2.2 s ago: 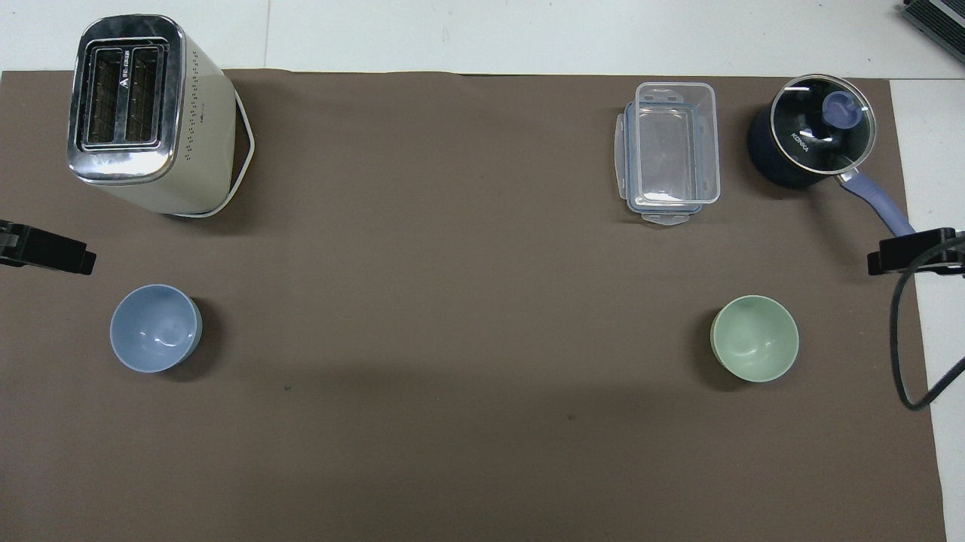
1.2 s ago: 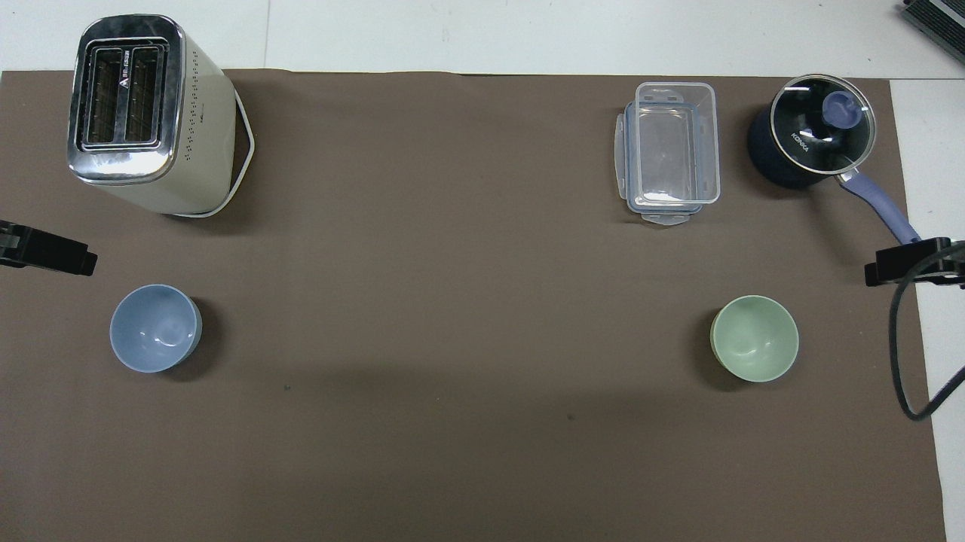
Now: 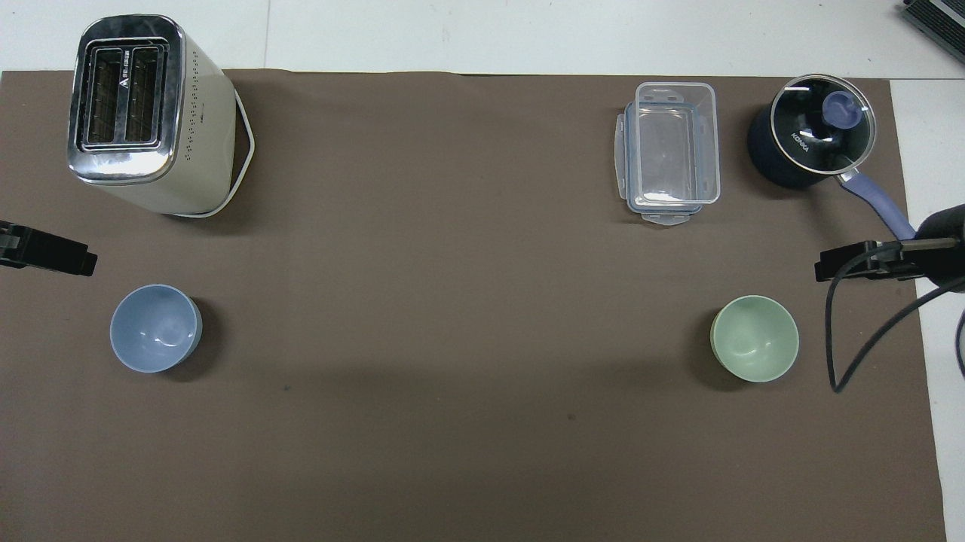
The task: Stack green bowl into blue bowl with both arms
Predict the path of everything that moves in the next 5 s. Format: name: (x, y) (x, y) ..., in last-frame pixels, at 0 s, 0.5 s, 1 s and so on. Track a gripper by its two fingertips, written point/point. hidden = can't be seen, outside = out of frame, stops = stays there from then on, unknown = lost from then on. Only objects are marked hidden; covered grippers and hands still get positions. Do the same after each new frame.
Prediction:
robot's left gripper: (83, 262)/outside (83, 262)/outside (83, 262)/outside (83, 262)/outside (79, 262)/outside (63, 259)/outside (29, 263)/outside (25, 268)/outside (56, 281)/(9, 271) (91, 288)/(50, 279) (112, 301)/(73, 292)
robot's right gripper: (900, 269)/(823, 270) (866, 274)/(795, 275) (851, 277)/(783, 278) (835, 281)/(772, 282) (829, 286)/(767, 287) (823, 289)/(763, 291) (822, 292)/(763, 293) (817, 297)/(760, 299) (816, 312)/(764, 315) (807, 315)/(766, 320) (784, 320)/(780, 320)

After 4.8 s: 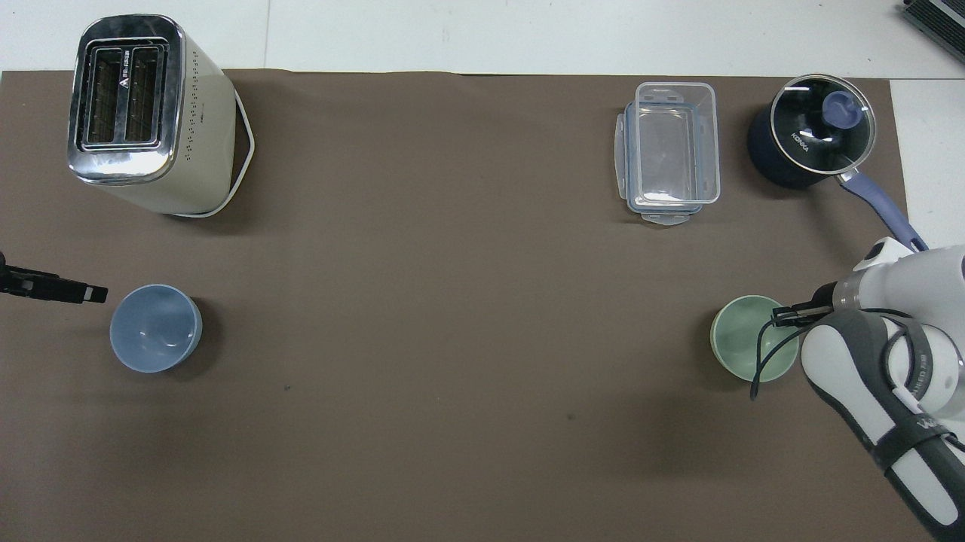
green bowl: (754, 339) (753, 319) (769, 300) (776, 292) (780, 291) (780, 291) (779, 291) (774, 291) (770, 291) (752, 295) (712, 309)
blue bowl: (155, 328) (155, 328) (155, 328) (155, 328) (156, 328) (159, 330) (161, 328) (181, 320) (287, 324) (411, 335) (469, 353)
robot's left gripper: (103, 294)/(63, 286) (127, 309)/(88, 301) (135, 312)/(97, 304) (141, 315)/(108, 308) (136, 315)/(120, 312) (137, 320)/(125, 317) (132, 320)/(130, 320) (136, 309)/(134, 308) (244, 313)/(241, 313) (384, 332)/(382, 332) (430, 348)/(427, 348)
robot's right gripper: (789, 317)/(774, 319) (794, 313)/(791, 313) (808, 293)/(805, 293) (818, 284)/(815, 284) (821, 284)/(818, 285) (821, 284)/(818, 285) (820, 284)/(817, 285) (814, 284)/(811, 284) (813, 284)/(810, 284) (794, 287)/(791, 287) (754, 304)/(751, 304)

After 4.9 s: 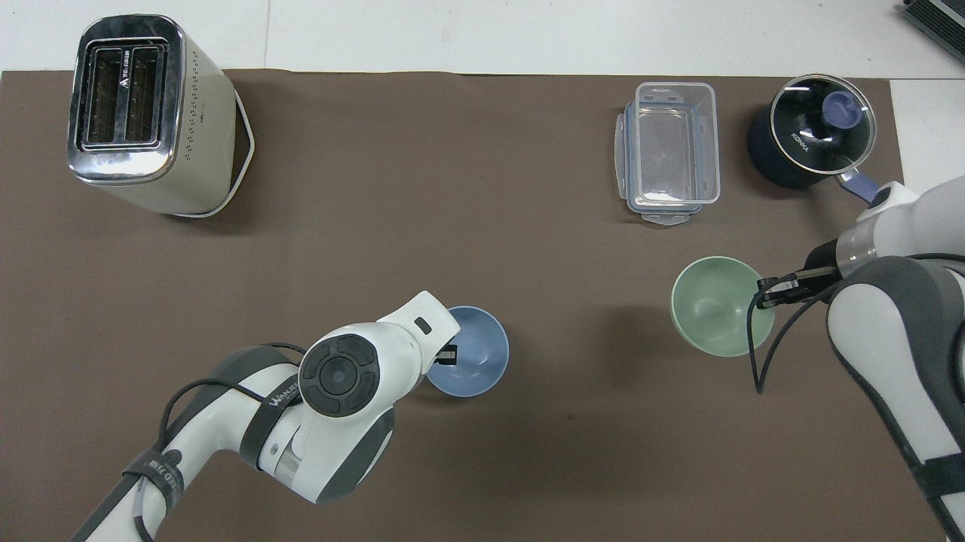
green bowl: (722, 306) (684, 318) (662, 320) (615, 325) (528, 336) (485, 343) (478, 344) (474, 345) (477, 349) stops
robot's left gripper: (427, 346)/(424, 346) (444, 352)/(442, 352) (460, 349)/(422, 347) (416, 322)/(358, 320) (295, 281)/(227, 268) (169, 256)/(90, 241) (133, 239)/(52, 226) (131, 244)/(50, 232) (120, 246)/(39, 234) stops
robot's right gripper: (763, 299)/(760, 299) (726, 312)/(723, 312) (711, 315)/(708, 315) (659, 322)/(656, 322) (573, 338)/(570, 338) (533, 345)/(529, 345) (521, 352)/(518, 352) (516, 342)/(513, 342) (520, 350)/(517, 350) (523, 357)/(520, 357) (534, 355)/(505, 355)

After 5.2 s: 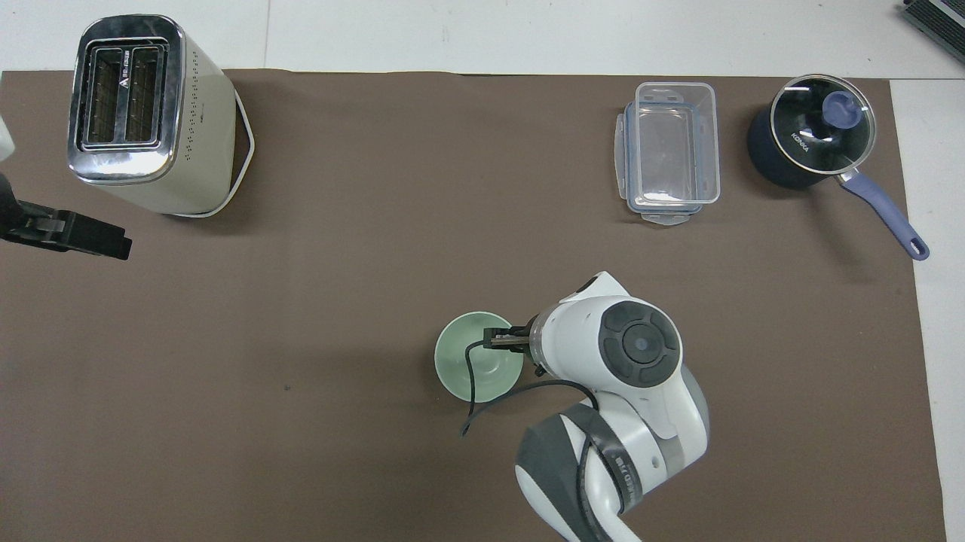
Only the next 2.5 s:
robot's left gripper: (118, 247)/(36, 235) (119, 247)/(37, 235) (119, 247)/(36, 235) (110, 246)/(28, 235) (97, 245)/(14, 236) (99, 245)/(16, 236)
robot's right gripper: (550, 341)/(500, 339) (668, 283)/(606, 279) (823, 268)/(753, 263) outside/(886, 243) outside/(890, 256) outside/(895, 270)

